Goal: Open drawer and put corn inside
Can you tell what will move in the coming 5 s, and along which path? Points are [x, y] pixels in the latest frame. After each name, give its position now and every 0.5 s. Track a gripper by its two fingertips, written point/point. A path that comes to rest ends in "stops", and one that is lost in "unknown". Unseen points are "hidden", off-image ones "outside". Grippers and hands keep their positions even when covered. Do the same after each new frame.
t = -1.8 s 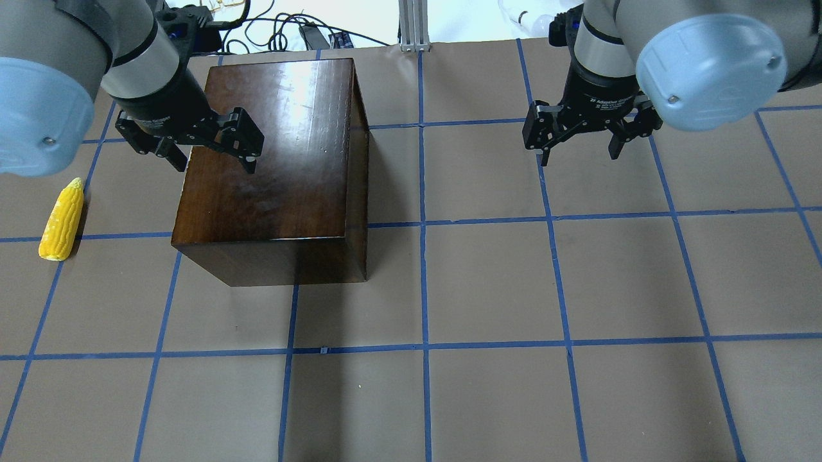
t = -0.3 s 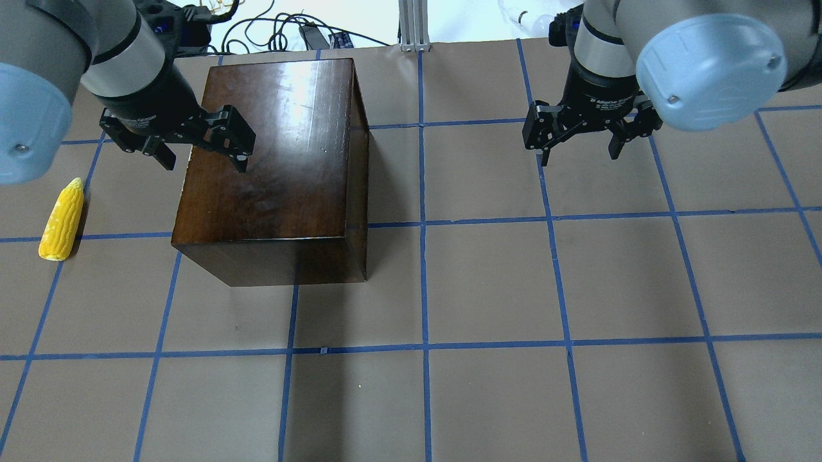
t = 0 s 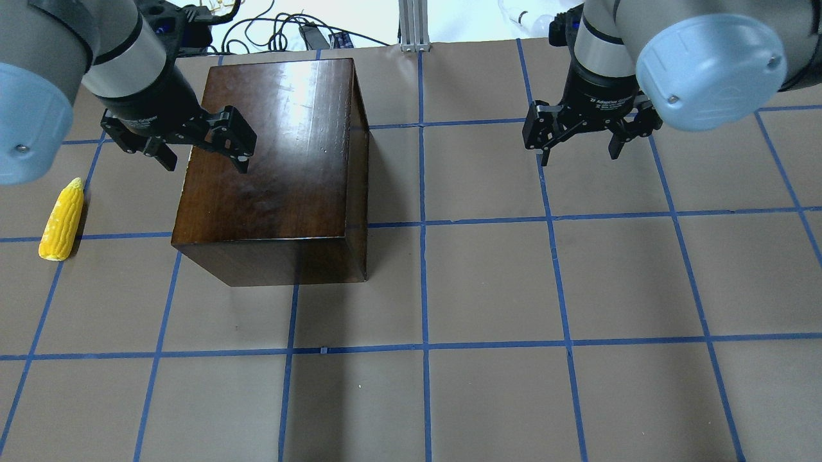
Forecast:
robot's left gripper: [178, 165]/[244, 167] [176, 163]/[242, 164] [175, 159]/[240, 160] [127, 152]/[186, 142] [96, 152]/[146, 140] [111, 150]/[156, 143] [132, 148]/[172, 141] [141, 156]/[179, 150] [145, 165]/[181, 158] [149, 168]/[185, 161] [155, 171]/[190, 163]

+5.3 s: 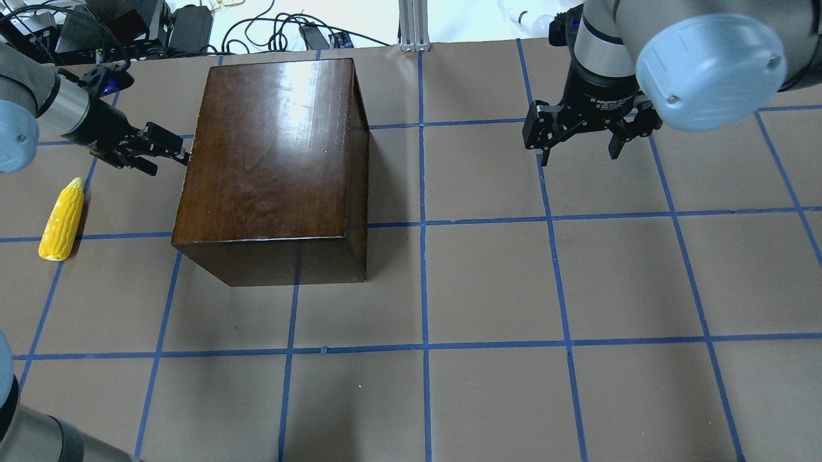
wooden drawer with white handle: hidden hidden hidden hidden [244, 171] [241, 171] [236, 171] [230, 171] [223, 172] [216, 173] [208, 174]
robot's left gripper: [158, 171]/[192, 163] [161, 173]/[195, 165] [163, 175]/[196, 167] [165, 178]/[198, 169] [163, 177]/[197, 169] [159, 175]/[193, 167] [155, 175]/[189, 167] [148, 175]/[182, 167] [140, 175]/[174, 169] [133, 177]/[167, 170] [123, 180]/[157, 173]

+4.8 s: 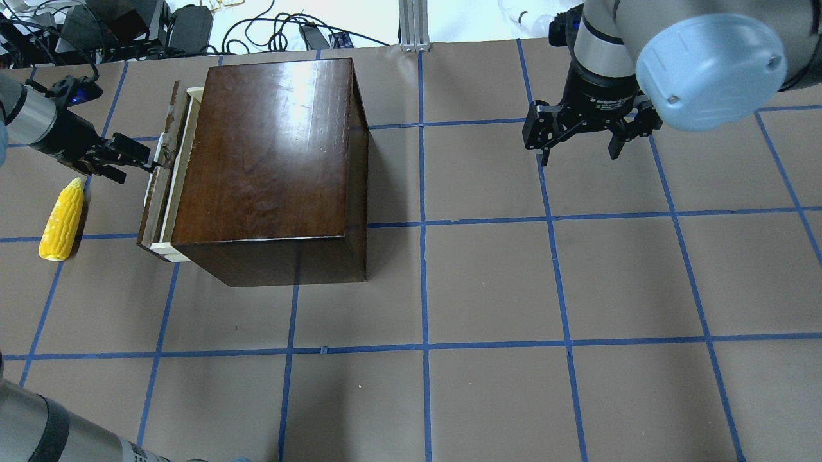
wooden drawer with white handle: [211, 173] [203, 174] [196, 175] [189, 175] [183, 176] [177, 177] stops
robot's left gripper: [126, 179]/[160, 172] [118, 181]/[151, 174] [112, 180]/[146, 174] [102, 183]/[136, 178] [93, 181]/[127, 177] [79, 184]/[114, 180] [45, 173]/[86, 168] [26, 194]/[69, 186] [22, 209]/[66, 202] [35, 218]/[77, 212] [54, 225]/[81, 220]

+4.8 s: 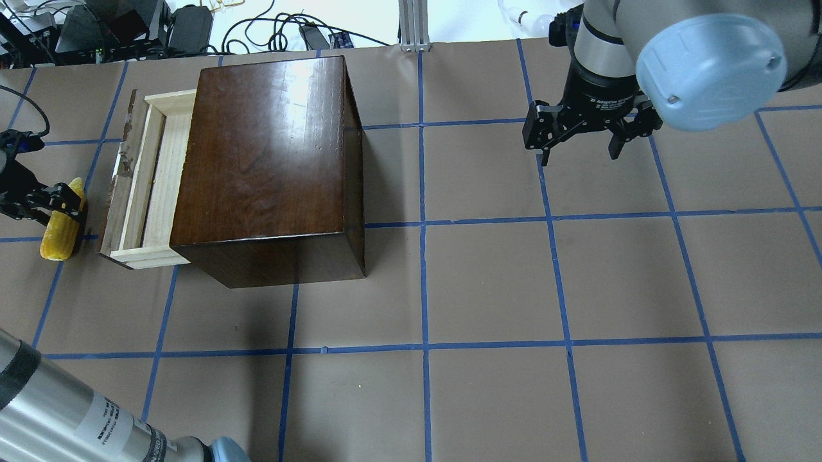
yellow corn cob: [63, 221] [55, 213] [53, 195] [63, 156] [73, 117] [107, 111] [138, 137] [158, 157] [167, 162] stops
robot's left gripper: [46, 223]/[82, 217] [57, 222]/[73, 219] [34, 200]/[51, 197] [4, 150]/[20, 148] [43, 109]/[58, 107] [110, 111]/[124, 109] [141, 142]/[154, 140] [158, 162]/[170, 160] [161, 163]/[185, 158] [135, 154]/[180, 145] [109, 134]/[161, 127]

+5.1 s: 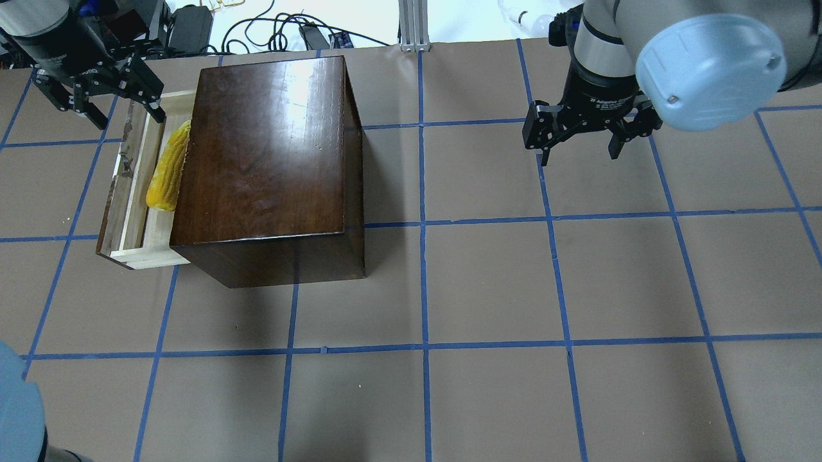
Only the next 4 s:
robot's left gripper: [108, 125]/[162, 119] [137, 99]/[197, 105] [205, 105]/[267, 112] [227, 117]/[290, 123] [205, 129]/[267, 132] [210, 138]/[269, 140] [203, 144]/[264, 144] [196, 149]/[257, 148] [197, 150]/[257, 148]

